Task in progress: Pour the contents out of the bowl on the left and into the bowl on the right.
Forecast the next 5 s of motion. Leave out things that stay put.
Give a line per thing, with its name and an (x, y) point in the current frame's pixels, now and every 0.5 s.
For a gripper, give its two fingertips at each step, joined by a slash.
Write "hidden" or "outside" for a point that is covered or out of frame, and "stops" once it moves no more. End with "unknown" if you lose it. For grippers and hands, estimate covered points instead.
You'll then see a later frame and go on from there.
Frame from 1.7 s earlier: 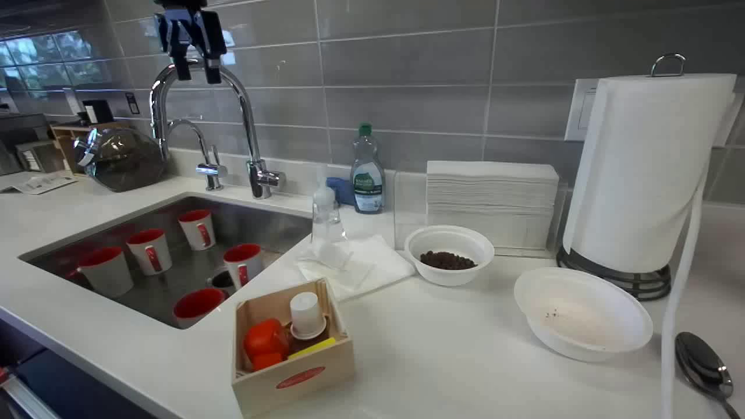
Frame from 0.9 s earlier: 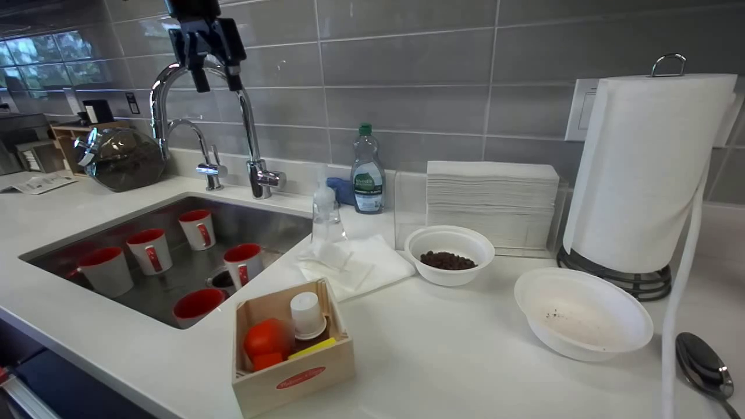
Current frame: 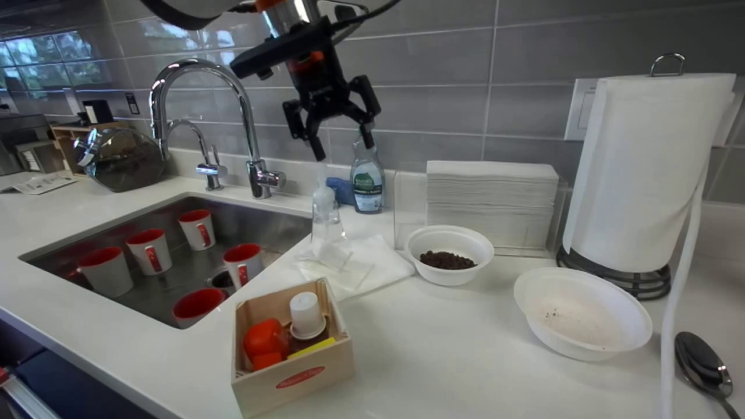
gripper: (369, 147)/(323, 159) (409, 182)/(361, 196) (423, 209)/(376, 223) (416, 228)/(370, 245) (409, 242)/(364, 259) (410, 253)/(365, 267) (412, 253)/(367, 267) (419, 244)/(375, 258) (429, 243)/(386, 257) (428, 254)/(397, 263) (417, 259)/(415, 260)

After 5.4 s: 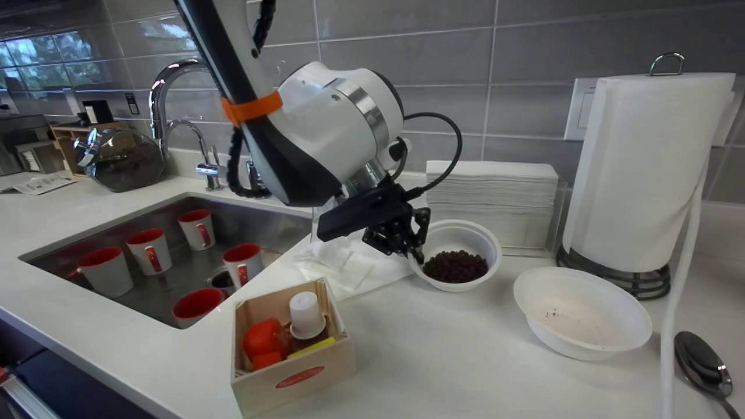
white disposable bowl: (455, 255) (462, 257) (476, 260) (483, 241) (478, 226) (456, 236) (442, 237) (449, 228) (473, 229) (477, 228) (464, 223)
white disposable bowl: (582, 313) (582, 313) (583, 313) (578, 301) (562, 286) (545, 286) (538, 286) (538, 286) (544, 287) (552, 289) (559, 291)
dark brown beans: (455, 267) (461, 269) (474, 271) (480, 252) (476, 235) (453, 247) (440, 247) (447, 238) (470, 239) (472, 239) (458, 235)
gripper: (418, 261)/(418, 261) (424, 261)/(424, 261) (438, 257)/(438, 257) (445, 242)/(445, 242) (440, 224)/(440, 224) (418, 239)/(418, 239) (407, 235)/(407, 235) (412, 228)/(412, 228) (436, 221)/(436, 221) (441, 235)/(441, 235) (425, 219)/(425, 219)

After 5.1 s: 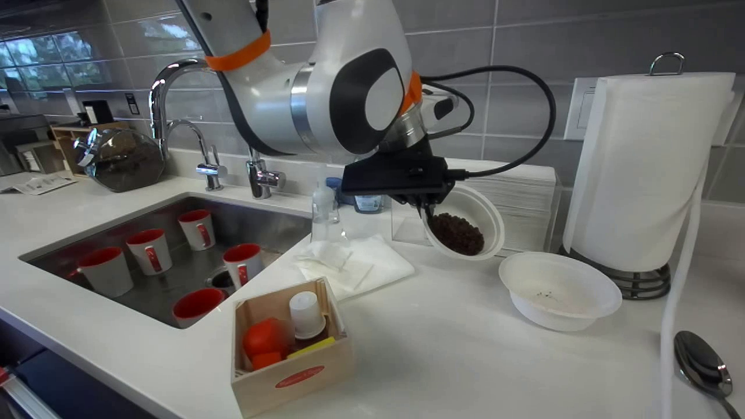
white disposable bowl: (462, 222) (491, 205) (523, 190) (525, 195) (517, 198) (509, 201) (501, 204) (507, 206) (512, 206) (512, 205) (518, 195)
dark brown beans: (456, 234) (483, 216) (514, 203) (518, 208) (512, 209) (506, 210) (499, 211) (507, 214) (514, 214) (514, 212) (523, 205)
gripper: (427, 216)/(427, 216) (450, 195)/(450, 195) (481, 184)/(481, 184) (486, 187)/(486, 187) (480, 183)/(480, 183) (474, 184)/(474, 184) (469, 184)/(469, 184) (476, 186)/(476, 186) (484, 182)/(484, 182) (483, 184)/(483, 184) (490, 176)/(490, 176)

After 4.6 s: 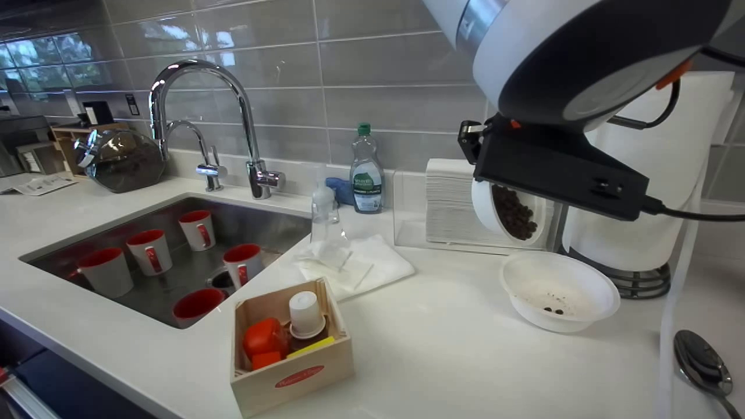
white disposable bowl: (511, 205) (520, 193) (525, 185) (522, 177) (517, 171) (512, 167) (507, 163) (506, 158) (504, 148) (503, 139) (485, 137)
dark brown beans: (513, 212) (525, 203) (532, 198) (536, 212) (548, 282) (549, 292) stops
gripper: (483, 183)/(483, 183) (494, 174)/(494, 174) (500, 168)/(500, 168) (500, 162)/(500, 162) (502, 156)/(502, 156) (496, 151)/(496, 151) (494, 148)/(494, 148) (496, 141)/(496, 141) (499, 134)/(499, 134) (496, 121)/(496, 121) (481, 128)/(481, 128)

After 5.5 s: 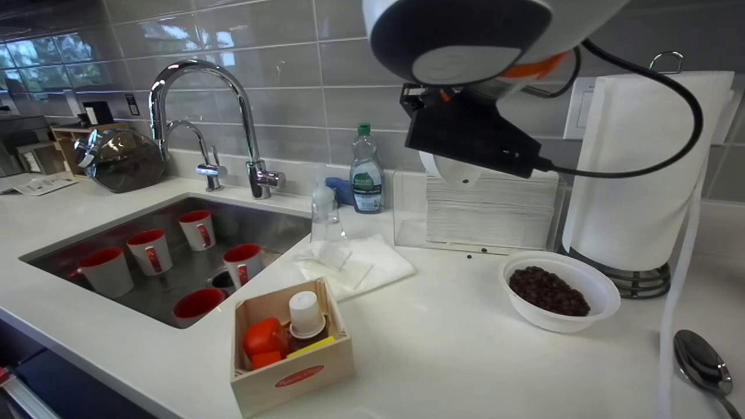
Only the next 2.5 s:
white disposable bowl: (452, 142) (443, 170) (447, 203) (450, 229) (443, 245) (447, 280)
gripper: (427, 137)/(427, 137) (408, 164)/(408, 164) (411, 200)/(411, 200) (408, 229)/(408, 229) (402, 245)/(402, 245) (411, 285)/(392, 293)

